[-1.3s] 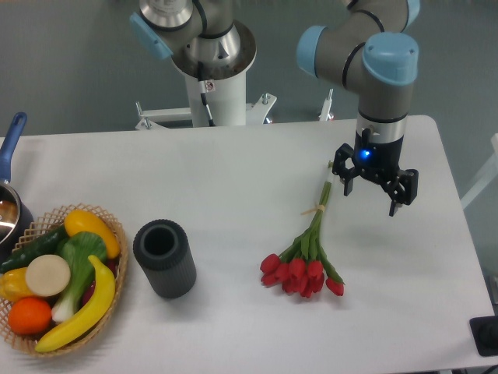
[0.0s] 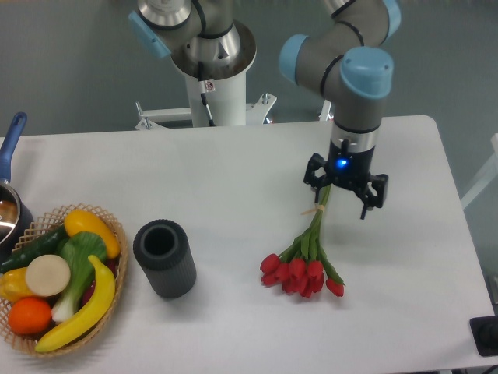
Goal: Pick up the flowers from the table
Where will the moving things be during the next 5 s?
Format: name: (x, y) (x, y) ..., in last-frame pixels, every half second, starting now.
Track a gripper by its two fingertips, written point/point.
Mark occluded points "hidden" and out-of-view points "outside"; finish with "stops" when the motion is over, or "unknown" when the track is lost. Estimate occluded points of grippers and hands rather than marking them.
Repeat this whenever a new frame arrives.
bunch of red tulips: (307, 256) (307, 256) (307, 256) (307, 256) (307, 256) (307, 256) (309, 256) (314, 256) (307, 249) (287, 232) (267, 215)
gripper: (362, 214)/(320, 200) (333, 219)/(295, 205) (335, 232)/(296, 220) (329, 243)/(290, 230) (327, 246)/(289, 232) (327, 246)/(291, 233) (321, 248)/(301, 241) (318, 249)/(307, 245) (333, 238)/(320, 234) (315, 232)/(298, 228) (277, 229)/(260, 221)

